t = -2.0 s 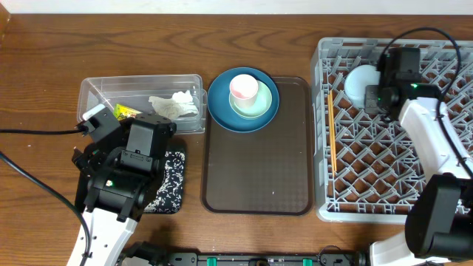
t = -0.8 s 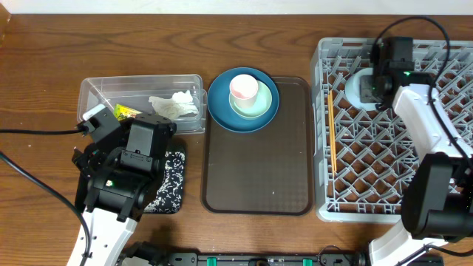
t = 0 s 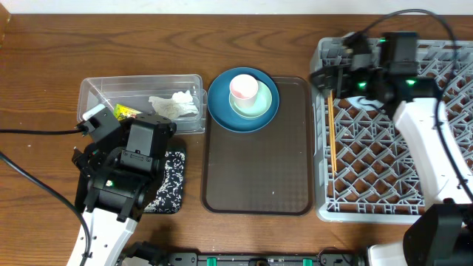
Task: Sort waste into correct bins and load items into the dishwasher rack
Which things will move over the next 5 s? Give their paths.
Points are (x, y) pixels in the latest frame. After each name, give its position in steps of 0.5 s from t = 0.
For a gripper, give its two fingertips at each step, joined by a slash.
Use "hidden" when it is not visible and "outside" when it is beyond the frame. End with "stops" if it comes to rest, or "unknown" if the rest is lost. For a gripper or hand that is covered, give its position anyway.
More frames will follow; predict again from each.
pink cup: (244, 90) (244, 90) (244, 90) (244, 90) (244, 90) (244, 90) (244, 90) (244, 91) (244, 92) (245, 92) (255, 81)
robot's left gripper: (79, 149)/(114, 126) (79, 149)/(114, 126) (79, 149)/(114, 126) (90, 144)/(128, 120) (183, 115)/(207, 107) (209, 76)/(235, 71) (224, 87)/(244, 85) (226, 84)/(238, 84) (226, 89)/(233, 89) (229, 95)/(229, 95) (237, 73)/(238, 73)
robot's right gripper: (305, 80)/(331, 77) (294, 91)/(324, 87) stops

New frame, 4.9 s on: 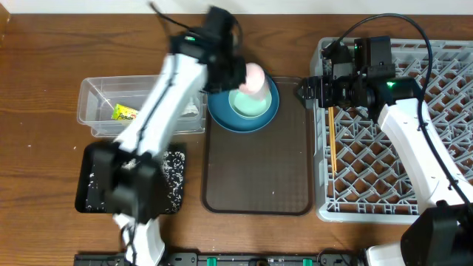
pink cup: (253, 81) (259, 81) (264, 81) (269, 81) (275, 85) (281, 88) (283, 89) (281, 89) (320, 105) (336, 113) (344, 119)
robot's left gripper: (237, 82)/(238, 82) (232, 77)/(232, 77) (238, 79)/(239, 79) (253, 82)/(254, 82) (259, 83)/(260, 83) (269, 89)/(269, 89) (267, 90)/(269, 89) (234, 80)/(240, 78) (194, 90)/(207, 86) (190, 106)/(203, 102) (191, 110)/(204, 106)
robot's right gripper: (295, 91)/(325, 87) (289, 94)/(318, 93) (304, 91)/(304, 85) (289, 104)/(282, 88) (292, 119)/(285, 86) (291, 115)/(285, 88) (287, 105)/(286, 85) (285, 102)/(289, 88) (320, 114)/(340, 111) (354, 125)/(378, 124) (349, 125)/(372, 125)

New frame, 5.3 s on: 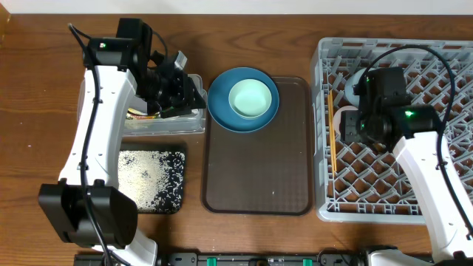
pink cup: (349, 122) (345, 127) (344, 132) stops
mint green bowl: (251, 99) (251, 99) (251, 99) (251, 99) (251, 99) (251, 99) (252, 99) (253, 99) (256, 100) (252, 96) (269, 107)
robot's left gripper: (191, 110)/(204, 106) (191, 110)/(204, 106) (191, 110)/(204, 105) (221, 100)/(242, 99) (223, 90)/(245, 89) (229, 98)/(247, 97) (228, 100)/(245, 99) (230, 108)/(238, 107) (233, 100)/(234, 100) (225, 96)/(226, 96) (248, 108)/(249, 108)
robot's right gripper: (342, 128)/(364, 128) (337, 132)/(363, 133) (333, 130)/(366, 131) (333, 112)/(372, 113) (332, 113)/(371, 114) (331, 113)/(370, 115) (331, 113)/(370, 115) (331, 113)/(370, 115) (331, 113)/(370, 115) (314, 113)/(344, 116) (293, 111)/(305, 110)

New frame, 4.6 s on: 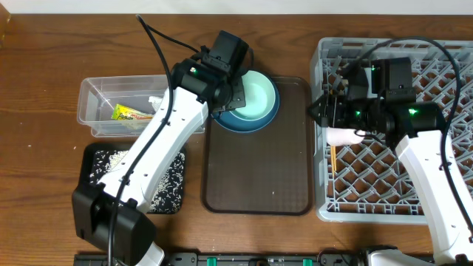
mint green bowl: (251, 95) (273, 110) (284, 115) (287, 116) (290, 116) (307, 98) (339, 66) hidden hidden hidden hidden
robot's left gripper: (226, 98)/(227, 98) (254, 111)/(255, 111) (258, 113)/(259, 113) (262, 114)/(263, 114) (266, 114)/(267, 114) (258, 115)/(279, 116) (249, 119)/(282, 122) stops
robot's right gripper: (308, 109)/(327, 111) (291, 112)/(303, 111) (307, 110)/(307, 110) (307, 109)/(314, 109) (308, 109)/(313, 109) (324, 97)/(324, 97) (424, 49)/(424, 49) outside outside outside (417, 66)/(430, 60)

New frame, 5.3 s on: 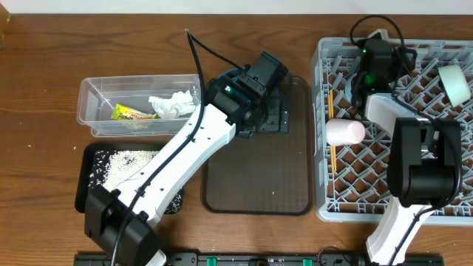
dark blue plate: (243, 100) (243, 100) (243, 100) (243, 100) (243, 100) (242, 100) (241, 102) (240, 104) (252, 119) (260, 127) (261, 128)
robot's left gripper: (248, 119)/(283, 122) (248, 119)/(283, 122) (241, 116)/(276, 119) (203, 101)/(233, 97) (214, 104)/(230, 102) (212, 111)/(231, 109) (205, 109)/(226, 106) (213, 113)/(234, 111) (249, 142)/(267, 145) (247, 132)/(269, 136) (214, 118)/(237, 118)
robot's right gripper: (400, 60)/(415, 52) (412, 50)/(439, 46) (327, 89)/(351, 91) (303, 95)/(326, 95) (298, 100)/(321, 98) (301, 101)/(324, 100) (303, 102)/(327, 100) (303, 103)/(328, 101) (308, 106)/(334, 105) (315, 106)/(343, 105) (315, 108)/(345, 106)

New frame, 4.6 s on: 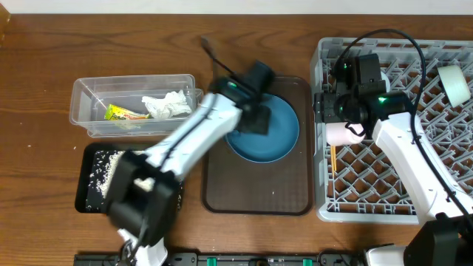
dark blue plate: (262, 128) (261, 128) (262, 127) (265, 123) (268, 119) (363, 87) (444, 90) hidden hidden hidden (455, 144)
robot's left gripper: (236, 120)/(260, 123) (215, 123)/(238, 123) (228, 133)/(230, 133) (229, 118)/(230, 118) (223, 116)/(239, 117) (211, 128)/(239, 129) (206, 130)/(241, 131) stops
robot's right gripper: (315, 107)/(344, 106) (315, 108)/(345, 106) (314, 108)/(344, 106) (298, 111)/(320, 109) (300, 113)/(300, 113) (376, 95)/(376, 95) outside outside outside outside outside

